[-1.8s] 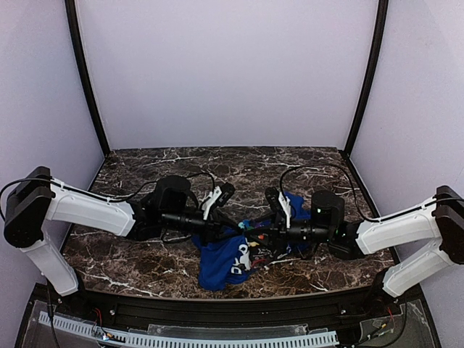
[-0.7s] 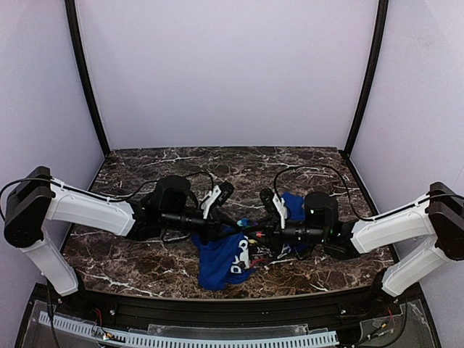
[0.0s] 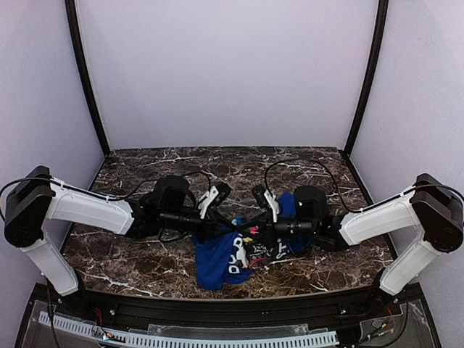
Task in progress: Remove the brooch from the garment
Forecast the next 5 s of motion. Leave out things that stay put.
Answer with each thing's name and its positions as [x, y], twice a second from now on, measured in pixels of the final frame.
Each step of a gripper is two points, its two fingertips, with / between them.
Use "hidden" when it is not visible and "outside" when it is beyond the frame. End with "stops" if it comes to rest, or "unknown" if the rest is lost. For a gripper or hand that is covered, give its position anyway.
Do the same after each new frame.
right gripper: [237, 227]/[237, 231] [234, 227]/[234, 231] [238, 226]/[237, 233] [249, 222]/[249, 232] [254, 222]/[250, 234] [252, 223]/[247, 234] [250, 224]/[245, 233] [247, 225]/[243, 233] [243, 226]/[242, 232] [242, 226]/[242, 230] [245, 223]/[246, 228]

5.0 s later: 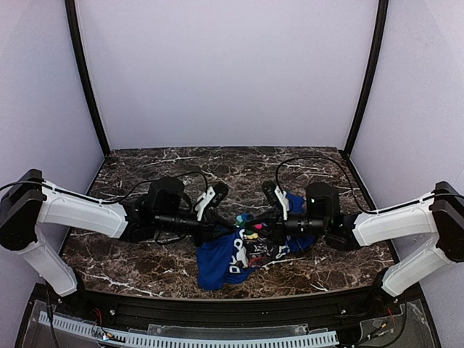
multicolored flower brooch: [249, 227] [254, 228] [259, 228] [258, 229] [253, 230] [250, 231] [249, 231] [249, 232] [249, 234] [249, 238] [249, 240]
left gripper: [236, 228]/[236, 231] [234, 227]/[234, 230] [232, 227]/[232, 232] [233, 230]/[237, 251] [234, 220]/[239, 248] [239, 215]/[244, 241] [244, 218]/[247, 235] [245, 221]/[248, 233] [246, 227]/[247, 234] [246, 235]/[246, 239] [246, 239]/[246, 242]
right gripper: [245, 223]/[246, 228] [251, 225]/[252, 228] [257, 224]/[257, 229] [256, 226]/[256, 230] [252, 227]/[253, 231] [248, 228]/[249, 232] [247, 228]/[248, 232] [246, 229]/[247, 232] [247, 231]/[248, 235] [247, 236]/[248, 239] [246, 238]/[247, 242]

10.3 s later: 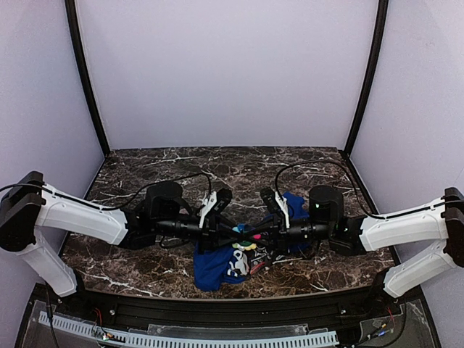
multicolored flower brooch: [246, 236] [247, 236] [247, 239] [246, 243] stops
left gripper: [244, 236]/[244, 239] [244, 235]/[244, 238] [243, 238]/[243, 241] [243, 241]/[243, 245] stops
right gripper: [243, 233]/[244, 237] [244, 233]/[245, 236] [244, 236]/[245, 240] [243, 240]/[244, 244] stops

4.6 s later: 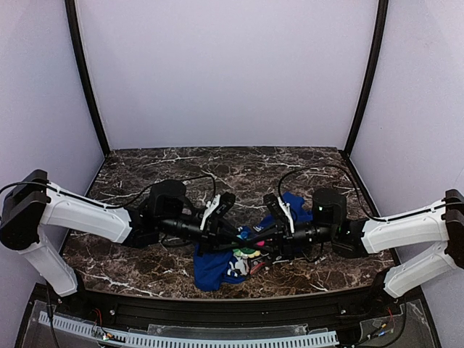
multicolored flower brooch: [249, 244] [248, 246] [248, 246] [249, 247] [249, 248] [248, 250] [249, 247] [249, 242] [250, 233] stops
left gripper: [245, 241]/[245, 245] [244, 244]/[244, 247] [244, 245]/[244, 248] [245, 245]/[245, 248] [245, 246]/[245, 249] [245, 248]/[245, 251] [245, 245]/[245, 249] [244, 240]/[244, 244] [244, 222]/[249, 249] [247, 229]/[248, 236] [248, 234]/[248, 237]
right gripper: [246, 241]/[246, 244] [245, 243]/[246, 247] [246, 244]/[246, 248] [246, 244]/[247, 248] [246, 246]/[247, 249] [246, 248]/[247, 251] [246, 245]/[247, 248] [247, 239]/[247, 243] [249, 229]/[250, 233] stops

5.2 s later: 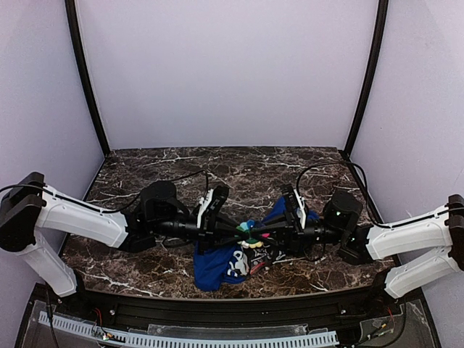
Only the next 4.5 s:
left gripper: [248, 234]/[248, 237] [248, 234]/[248, 237] [248, 235]/[248, 238] [248, 236]/[248, 239] [249, 237]/[249, 240] [249, 231]/[250, 242] [249, 224]/[252, 244] [250, 220]/[254, 242] [253, 221]/[256, 237] [253, 223]/[256, 236]

